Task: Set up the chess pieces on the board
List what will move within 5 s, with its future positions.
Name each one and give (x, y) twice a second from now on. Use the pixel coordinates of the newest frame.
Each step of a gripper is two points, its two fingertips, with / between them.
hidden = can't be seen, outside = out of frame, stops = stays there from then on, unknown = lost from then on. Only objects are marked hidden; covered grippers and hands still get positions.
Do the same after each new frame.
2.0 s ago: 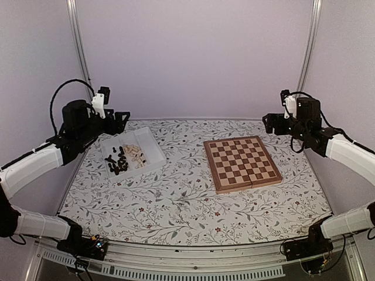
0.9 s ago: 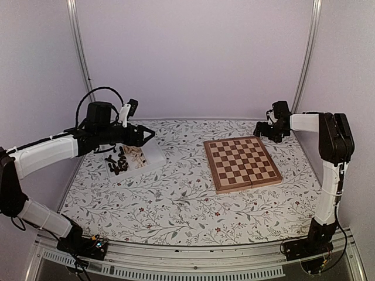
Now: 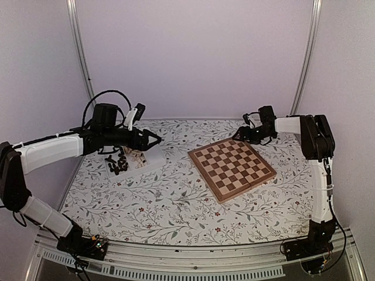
wooden chessboard: (232, 168) (216, 188) stops
white tray of chess pieces: (133, 154) (133, 154) (133, 154) (133, 154) (133, 154) (133, 154) (133, 154) (133, 154) (133, 156) (137, 167) (138, 174)
tall black chess piece: (111, 167) (111, 167) (111, 167) (111, 167) (111, 167) hidden (111, 167) (111, 167) (111, 169) (112, 178) (112, 184)
black chess knight: (117, 171) (117, 171) (117, 171) (117, 171) (117, 171) hidden (117, 171) (117, 171) (117, 173) (116, 183) (115, 190)
black chess rook: (121, 169) (121, 169) (121, 169) (121, 169) (121, 169) hidden (121, 169) (121, 169) (121, 170) (121, 182) (120, 189)
robot's left gripper: (148, 136)/(161, 140) (166, 160)/(178, 165) (168, 174)/(183, 182) (170, 181)/(184, 188) (176, 191)/(189, 199) (173, 199)/(186, 209) (148, 154)/(166, 161) (144, 160)/(162, 167) (144, 167)/(161, 174) (146, 184)/(162, 195) (144, 195)/(160, 206)
robot's right gripper: (232, 138)/(243, 141) (217, 156)/(228, 155) (239, 174)/(253, 177) (251, 177)/(266, 184) (246, 178)/(261, 185) (240, 173)/(256, 178) (242, 167)/(258, 171) (242, 171)/(257, 173) (238, 175)/(253, 177) (236, 174)/(251, 175) (233, 173)/(248, 174)

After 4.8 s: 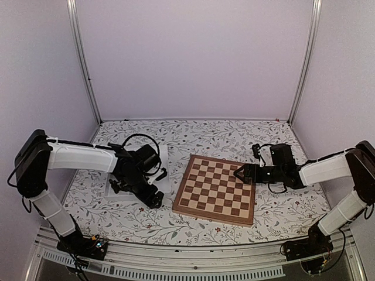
tall black chess piece: (112, 183) (111, 184) (111, 184) (111, 184) (111, 184) (111, 183) (145, 174) (184, 175) (204, 197) (207, 203) (207, 205)
robot's left gripper: (144, 195)/(160, 207) (127, 172)/(145, 179) (105, 169)/(114, 170) (106, 178)/(113, 178) (108, 181)/(113, 181) (109, 182)/(112, 182) (119, 149)/(122, 149) (188, 174)/(190, 176) (205, 194)/(207, 196) (208, 199)/(209, 202) (208, 202)/(210, 204)
robot's right gripper: (234, 173)/(249, 174) (235, 168)/(250, 168) (240, 173)/(252, 172) (239, 173)/(251, 172) (237, 176)/(249, 174) (237, 177)/(248, 176) (240, 163)/(252, 161) (254, 163)/(269, 161) (257, 166)/(272, 164) (255, 168)/(270, 166) (255, 168)/(270, 166)

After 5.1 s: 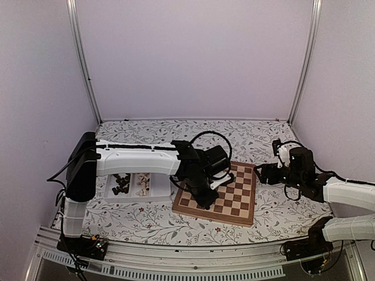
robot's left gripper: (207, 201)/(210, 205) (207, 202)/(211, 208) (209, 203)/(212, 207) (209, 203)/(212, 208) (204, 178)/(212, 190) (136, 158)/(147, 163) (114, 168)/(124, 170) (113, 175)/(122, 175) (113, 178)/(122, 178) (113, 187)/(120, 187) (110, 186)/(119, 187)
robot's right gripper: (255, 168)/(270, 166) (254, 169)/(270, 166) (254, 169)/(269, 167) (253, 169)/(269, 167) (253, 169)/(268, 167) (252, 161)/(266, 159) (250, 165)/(264, 162) stops

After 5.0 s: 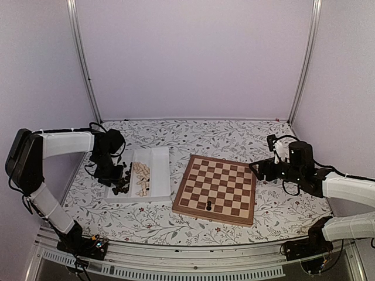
robot's left gripper: (110, 186)/(119, 187) (111, 186)/(120, 187) (109, 184)/(118, 185) (111, 191)/(118, 192) (113, 191)/(117, 191) (135, 167)/(138, 168) (175, 189)/(178, 191) (190, 200)/(193, 202) (190, 201)/(193, 203) stops

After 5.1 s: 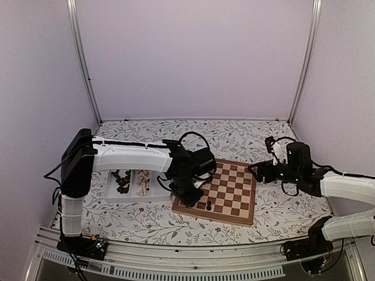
black chess rook: (120, 190) (120, 190) (120, 190) (120, 190) (120, 190) (120, 190) (120, 190) (120, 190) (122, 183) (137, 175) (170, 190)
robot's left gripper: (187, 201)/(193, 206) (186, 198)/(192, 205) (167, 176)/(176, 182) (122, 172)/(131, 175) (113, 173)/(122, 175) (115, 182)/(122, 184) (117, 186)/(123, 187) (117, 188)/(123, 189) (117, 186)/(120, 187) (136, 170)/(139, 171) (170, 190)/(173, 192)

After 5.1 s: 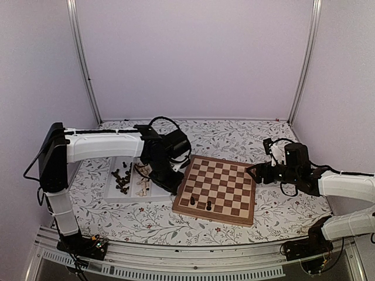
black chess rook: (174, 192) (183, 199) stops
robot's left gripper: (173, 191)/(175, 192) (181, 199)/(183, 201) (182, 198)/(186, 201) (180, 198)/(186, 202) (176, 181)/(182, 184) (173, 195)/(174, 195) (178, 200)/(178, 200) (180, 199)/(180, 199) (176, 196)/(178, 198) (123, 154)/(132, 156) (117, 157)/(125, 158)

